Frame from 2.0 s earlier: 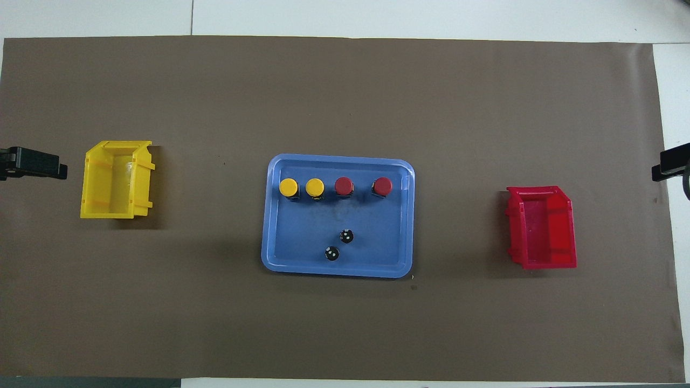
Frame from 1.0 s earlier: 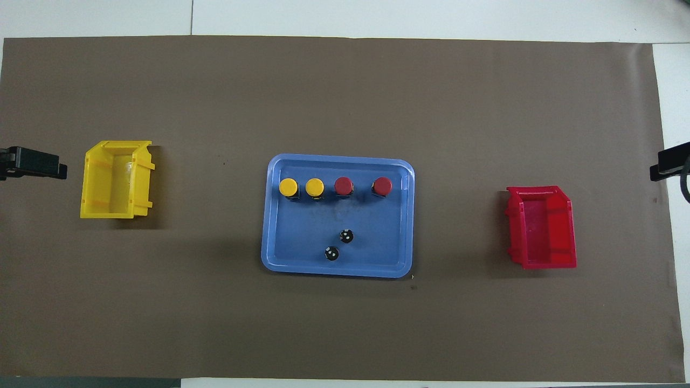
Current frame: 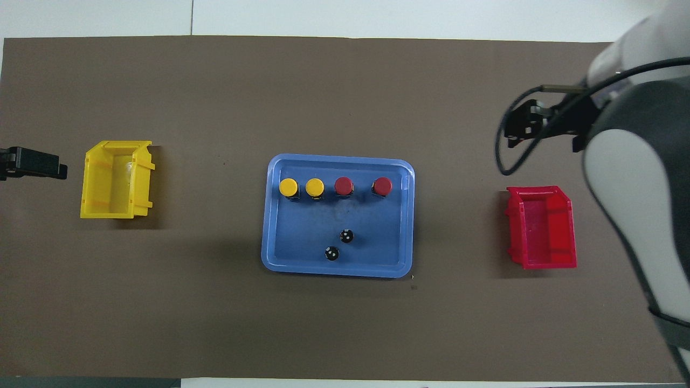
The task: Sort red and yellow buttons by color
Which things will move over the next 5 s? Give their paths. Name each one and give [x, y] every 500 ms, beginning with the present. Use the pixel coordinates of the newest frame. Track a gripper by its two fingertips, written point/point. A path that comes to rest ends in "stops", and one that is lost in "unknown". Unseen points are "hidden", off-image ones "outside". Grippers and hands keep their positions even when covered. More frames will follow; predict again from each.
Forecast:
red button: [382, 188] [382, 188] [382, 188] [382, 188] [382, 188] [416, 183] [461, 177] [550, 218] [564, 233] [549, 244] [539, 245]
robot's left gripper: [60, 171]/[3, 173] [60, 171]/[3, 173] [60, 171]/[3, 173] [60, 171]/[3, 173] [60, 171]/[3, 173] [64, 171]/[7, 173] [59, 171]/[2, 173] [61, 171]/[4, 174] [157, 163]/[104, 173] [268, 164]/[227, 176] [284, 169]/[250, 179]
robot's right gripper: [553, 144]/[495, 140] [413, 163]/[369, 159] [405, 185]/[368, 183] [403, 186]/[371, 185] [399, 183]/[372, 182] [393, 182]/[376, 181] [436, 165]/[416, 166] [573, 210]/[552, 213] [587, 226]/[568, 230] [567, 237]/[548, 241] [547, 237]/[530, 241]

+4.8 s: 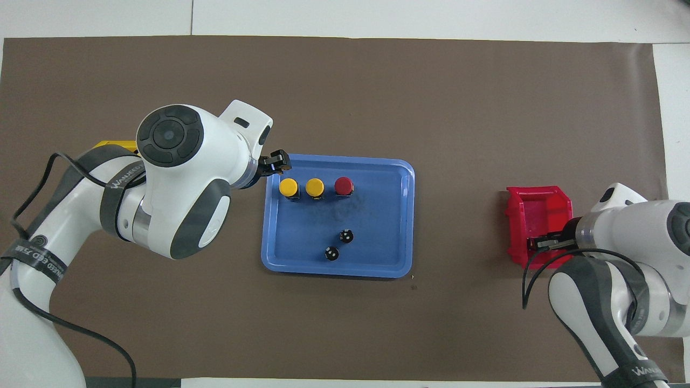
yellow button: [289, 189] [289, 189] [289, 189] [289, 189] [289, 189] [289, 189] [289, 189] [289, 189] [289, 189] [249, 186] [130, 175]
robot's left gripper: [277, 168]/[241, 179] [295, 171]/[264, 182] [305, 178]/[275, 187] [302, 173]/[272, 183] [298, 178]/[268, 187] [298, 181]/[270, 190] [297, 183]/[274, 190] [299, 184]/[277, 191] [296, 185]/[280, 190] [267, 179]/[248, 186] [114, 162]/[92, 166]
robot's right gripper: [555, 238]/[538, 241] [548, 237]/[531, 241] [555, 236]/[529, 241] [579, 211]/[548, 218] [571, 201]/[533, 206] [520, 201]/[482, 201] [482, 201]/[445, 200] [465, 198]/[430, 197] [463, 198]/[427, 197] [457, 191]/[421, 189] [386, 174]/[352, 171]

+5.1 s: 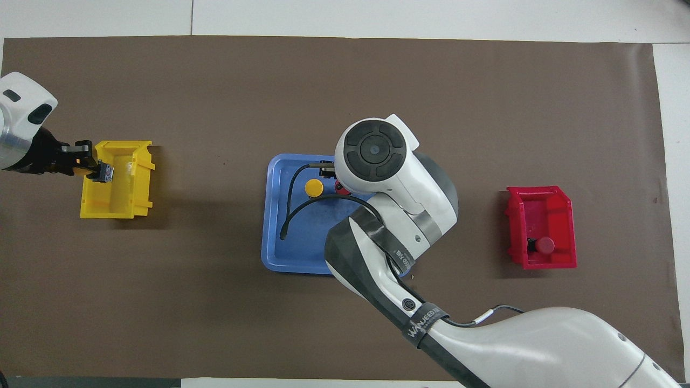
red button: [343, 188] hidden hidden hidden [457, 179] [524, 201] [548, 217] [539, 221] stops
yellow button: [95, 171] [102, 187] [112, 192] stops
robot's left gripper: [95, 164]/[74, 168] [102, 181]/[83, 184] [118, 190]/[100, 193] [114, 189]/[96, 192] [116, 188]/[95, 192] [122, 173]/[80, 178] [65, 167]/[6, 170] [116, 155]/[64, 163] [296, 176]/[255, 187] [326, 184]/[287, 194] [329, 178]/[294, 188]
robot's right gripper: [376, 175]/[344, 173] [364, 182]/[334, 182] [360, 183]/[336, 183] [356, 181]/[338, 180] [444, 165]/[424, 168] [554, 191]/[533, 196] [570, 207]/[551, 211] [556, 213]/[538, 216] [558, 212]/[535, 216] [603, 195]/[557, 203] [689, 189]/[628, 190]

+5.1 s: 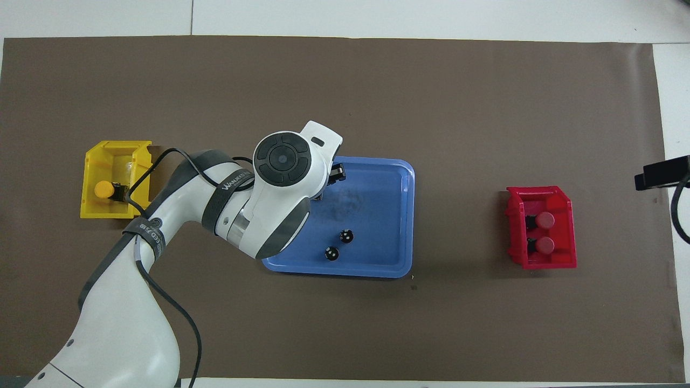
yellow button: [315, 189] [313, 188] [261, 164] [115, 133] [106, 140] [116, 150] [114, 154] stops
robot's left gripper: [329, 177]/[296, 187] [322, 179]/[305, 184] [274, 152]/[255, 158] [124, 122]/[103, 127] [109, 128]/[91, 134] [121, 141]/[104, 146] [119, 144]/[102, 149] [123, 147]/[106, 152] [125, 145]/[101, 153] [122, 139]/[85, 149] [78, 142]/[25, 145]
robot's right gripper: outside/[644, 181] outside/[659, 171] outside/[666, 173] outside/[662, 177] outside/[650, 177] stops

